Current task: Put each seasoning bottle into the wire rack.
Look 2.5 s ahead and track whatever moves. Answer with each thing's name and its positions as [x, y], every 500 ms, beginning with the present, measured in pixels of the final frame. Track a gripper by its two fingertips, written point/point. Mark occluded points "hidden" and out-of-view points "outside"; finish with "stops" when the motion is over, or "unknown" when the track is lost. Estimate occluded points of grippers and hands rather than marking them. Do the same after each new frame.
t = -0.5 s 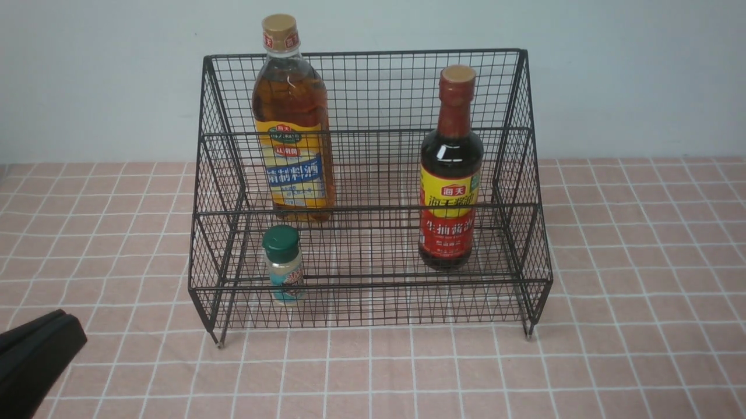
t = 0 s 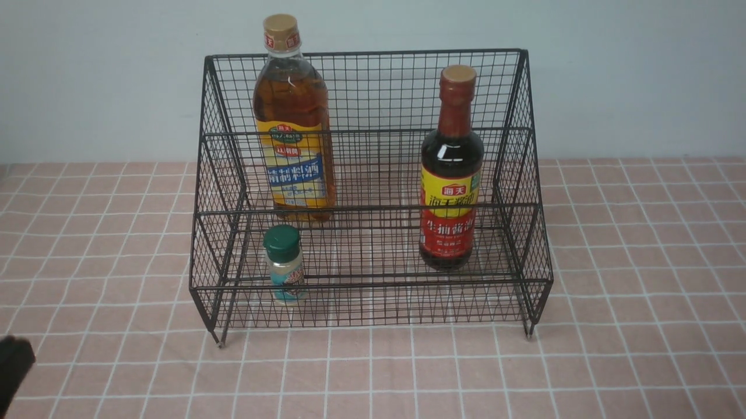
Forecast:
robot's left gripper: [28, 353]/[28, 353] outside outside stops

